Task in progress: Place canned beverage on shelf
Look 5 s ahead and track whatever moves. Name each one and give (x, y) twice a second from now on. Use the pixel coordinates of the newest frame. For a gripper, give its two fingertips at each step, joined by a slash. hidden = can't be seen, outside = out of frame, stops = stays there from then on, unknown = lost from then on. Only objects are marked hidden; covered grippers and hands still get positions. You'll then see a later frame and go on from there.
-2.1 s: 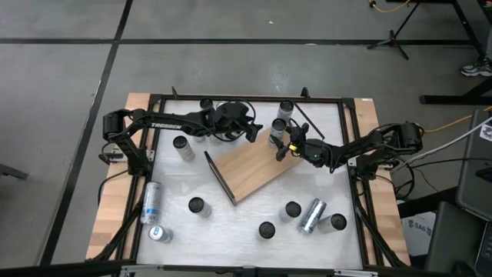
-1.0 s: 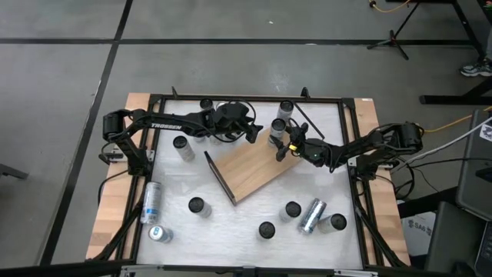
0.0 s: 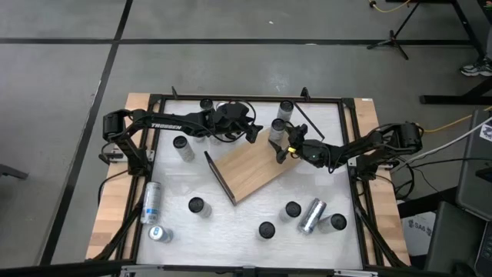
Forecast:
robot's left gripper: (255, 120)/(263, 127) (255, 120)/(263, 127) (255, 120)/(263, 127) (255, 120)/(263, 127) (255, 120)/(263, 127) (255, 121)/(264, 129) (255, 121)/(264, 129) (255, 121)/(264, 129) (258, 130)/(266, 138) (261, 129)/(269, 137) (262, 124)/(270, 132)
robot's right gripper: (269, 139)/(281, 127) (270, 136)/(282, 123) (274, 130)/(286, 118) (278, 133)/(286, 117) (276, 159)/(282, 141) (276, 163)/(283, 147) (273, 156)/(282, 142) (272, 148)/(282, 135) stops

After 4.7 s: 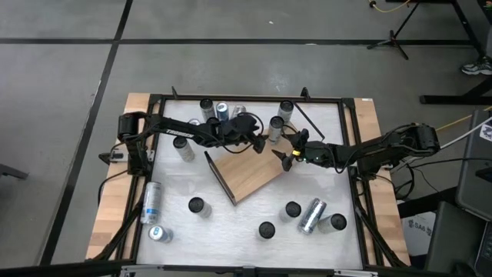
robot's left gripper: (261, 128)/(269, 136) (261, 122)/(270, 129) (258, 118)/(267, 125) (258, 124)/(267, 133) (261, 121)/(270, 130) (260, 118)/(269, 126) (258, 120)/(268, 128) (258, 120)/(268, 128) (258, 120)/(268, 128) (255, 117)/(264, 126) (236, 98)/(246, 105)
robot's right gripper: (272, 149)/(282, 136) (272, 148)/(281, 135) (271, 148)/(281, 135) (272, 146)/(282, 133) (271, 144)/(282, 131) (272, 142)/(282, 130) (271, 141)/(281, 129) stops

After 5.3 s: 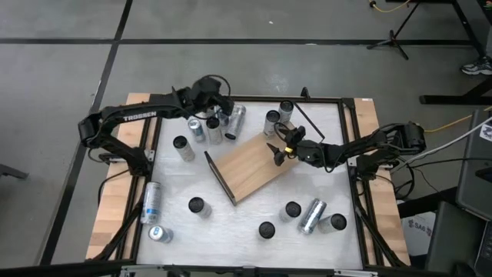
clear bottle with black cap: (208, 111) (208, 111) (208, 111) (208, 111) (208, 111) (208, 111) hidden hidden (227, 94) (236, 136) (235, 154)
robot's left gripper: (220, 90)/(232, 97) (210, 89)/(222, 95) (207, 93)/(219, 101) (202, 98)/(214, 107) (203, 103)/(215, 111) (202, 103)/(214, 111) (204, 103)/(212, 109) (202, 80)/(211, 87) (220, 82)/(227, 92) (237, 124)/(236, 137) (236, 146)/(232, 158)
robot's right gripper: (267, 143)/(279, 130) (267, 143)/(279, 130) (267, 143)/(279, 130) (267, 143)/(279, 130) (267, 143)/(279, 130) (267, 143)/(279, 130) (268, 143)/(279, 130) (267, 143)/(279, 130) (267, 143)/(279, 130) (265, 149)/(275, 135) (264, 155)/(271, 140)

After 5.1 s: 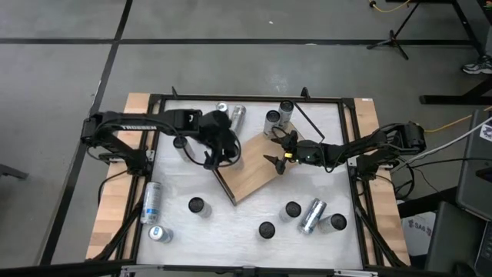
robot's left gripper: (236, 148)/(233, 160) (234, 150)/(231, 161) (235, 148)/(230, 163) (235, 147)/(230, 164) (236, 138)/(232, 157) (231, 139)/(228, 158) (219, 134)/(221, 152) (218, 139)/(222, 156) (219, 137)/(224, 154) (218, 134)/(224, 151) (215, 131)/(221, 148)
robot's right gripper: (264, 155)/(271, 140) (264, 155)/(271, 140) (264, 155)/(271, 140) (263, 155)/(271, 140) (257, 155)/(263, 139) (256, 151)/(261, 135) (252, 142)/(260, 125) (249, 139)/(258, 122) (243, 141)/(253, 126) (239, 148)/(247, 133) (238, 153)/(244, 137)

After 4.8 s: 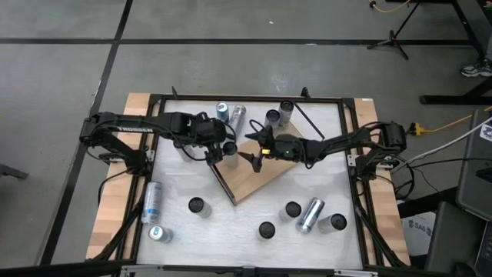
robot's left gripper: (216, 132)/(222, 149) (212, 132)/(218, 149) (211, 129)/(217, 146) (214, 128)/(220, 145) (209, 123)/(216, 141) (224, 127)/(230, 145) (227, 137)/(232, 155) (226, 140)/(231, 157) (226, 138)/(232, 156) (229, 140)/(235, 157) (230, 145)/(235, 156)

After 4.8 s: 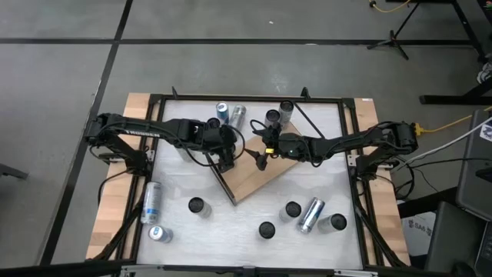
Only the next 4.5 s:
clear bottle with black cap: (229, 155) (231, 166) (234, 176) (238, 181) stops
robot's left gripper: (229, 142)/(235, 155) (232, 153)/(237, 164) (235, 166)/(239, 177) (235, 166)/(240, 178) (237, 167)/(241, 180) (236, 167)/(241, 181) (235, 166)/(241, 182) (236, 168)/(242, 186) (235, 176)/(240, 193) (238, 166)/(244, 183)

